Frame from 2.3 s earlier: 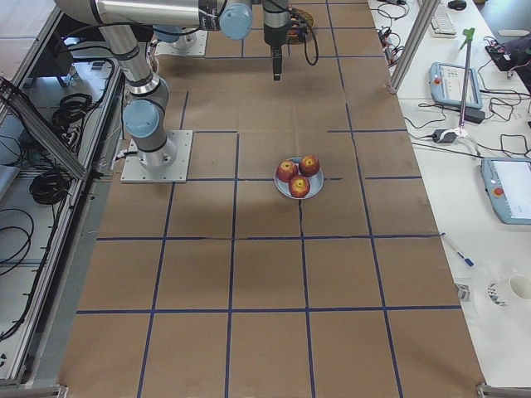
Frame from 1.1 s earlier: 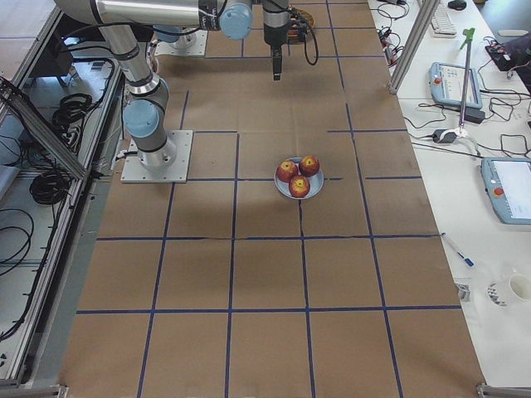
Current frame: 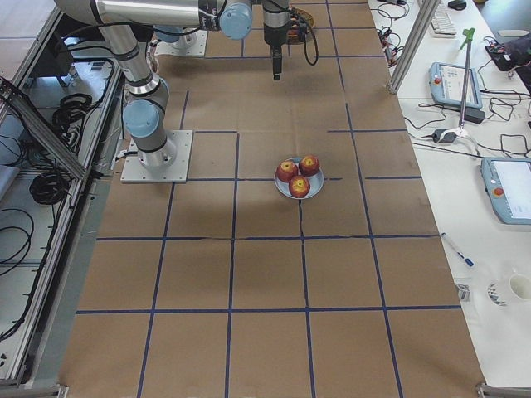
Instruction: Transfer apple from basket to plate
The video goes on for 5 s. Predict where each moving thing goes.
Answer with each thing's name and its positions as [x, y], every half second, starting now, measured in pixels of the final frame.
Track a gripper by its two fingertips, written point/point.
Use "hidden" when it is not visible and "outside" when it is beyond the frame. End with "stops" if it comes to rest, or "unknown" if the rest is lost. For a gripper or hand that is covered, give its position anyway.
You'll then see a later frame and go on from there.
robot's left gripper: outside/[279, 7] outside/[275, 9] [290, 9]/[286, 18] [297, 11]/[292, 19] [297, 13]/[291, 21] [298, 17]/[292, 25] [298, 22]/[292, 29] [298, 25]/[293, 32] [297, 27]/[293, 31] [302, 24]/[300, 29] [302, 46]/[301, 52]

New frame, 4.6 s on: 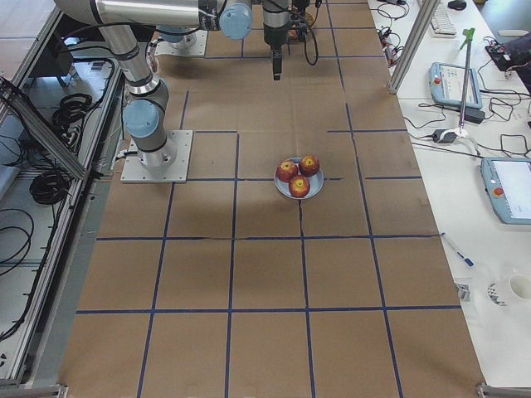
red-yellow apple: [295, 34] [296, 50] [297, 66] [298, 80] [296, 83] stops
robot's left gripper: [302, 28]/[301, 34] [301, 54]/[300, 61] [301, 72]/[300, 80] [300, 78]/[299, 85] [298, 81]/[297, 88] [297, 83]/[296, 90] [299, 76]/[297, 89] [300, 47]/[298, 59] [291, 8]/[290, 19] outside/[283, 3] outside/[278, 3]
robot's right gripper: [276, 64]/[277, 80] [276, 64]/[277, 80] [276, 64]/[277, 80] [276, 64]/[277, 80] [276, 64]/[277, 80] [275, 65]/[276, 81] [275, 65]/[276, 81] [276, 65]/[276, 81] [277, 64]/[278, 80] [285, 56]/[286, 72] [294, 44]/[294, 58]

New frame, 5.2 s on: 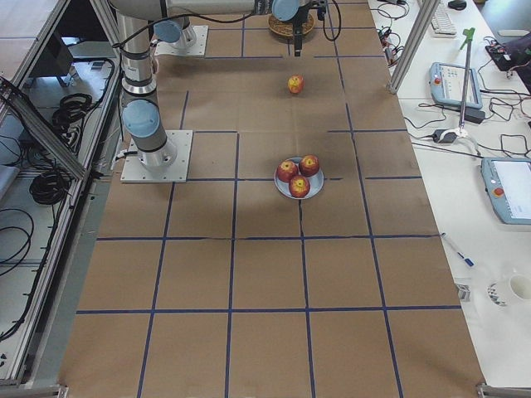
red-yellow apple: [295, 85] [295, 85] [295, 85] [298, 82] [300, 80] [301, 100] [301, 120] [301, 142] [300, 161] [302, 166] [302, 167]
robot's right gripper: [297, 43]/[298, 57] [301, 57]/[301, 70] [300, 72]/[300, 86] [296, 80]/[296, 92] [300, 77]/[301, 84] [307, 78]/[309, 86] [298, 117]/[302, 127] [295, 146]/[299, 157] [297, 160]/[302, 170] [298, 163]/[303, 173] [298, 164]/[303, 175]

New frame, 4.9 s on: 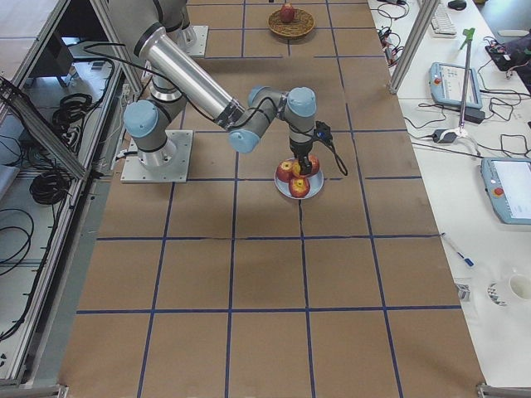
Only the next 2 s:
robot's right gripper: [298, 165]/[303, 175] [297, 158]/[306, 176] [295, 139]/[303, 158] [287, 97]/[289, 115] [275, 62]/[274, 78]

